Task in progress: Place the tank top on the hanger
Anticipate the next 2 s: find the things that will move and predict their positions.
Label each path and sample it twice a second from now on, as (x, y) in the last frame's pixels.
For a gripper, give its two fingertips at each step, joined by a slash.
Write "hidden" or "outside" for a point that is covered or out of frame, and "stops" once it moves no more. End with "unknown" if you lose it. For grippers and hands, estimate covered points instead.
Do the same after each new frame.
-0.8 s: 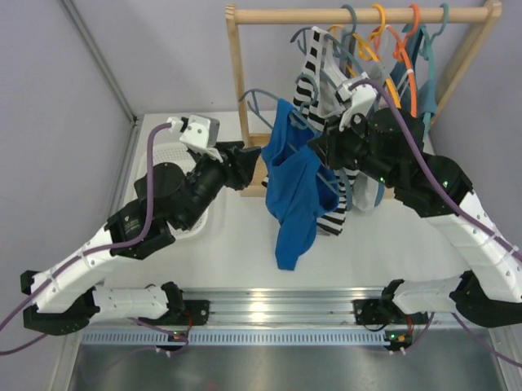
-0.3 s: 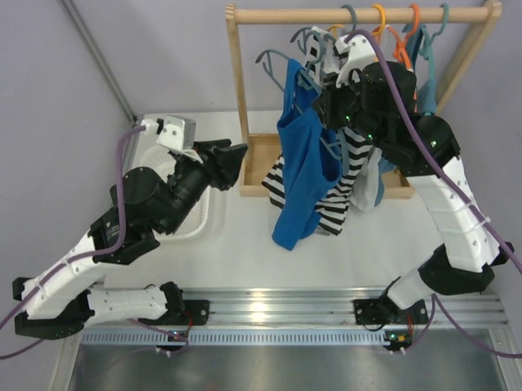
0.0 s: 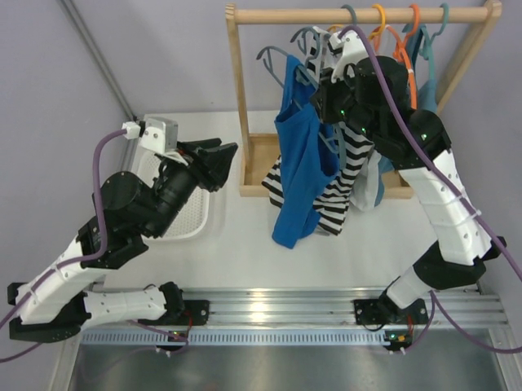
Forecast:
blue tank top: (303, 152) (304, 134) (299, 130) (295, 130) (294, 132)
grey-blue plastic hanger: (307, 95) (316, 66) (310, 61) (303, 65) (305, 69)
robot's right gripper: (312, 97)/(316, 96) (318, 72)/(321, 71) (308, 67)/(311, 66) (303, 71)/(306, 70) (299, 75)/(307, 74)

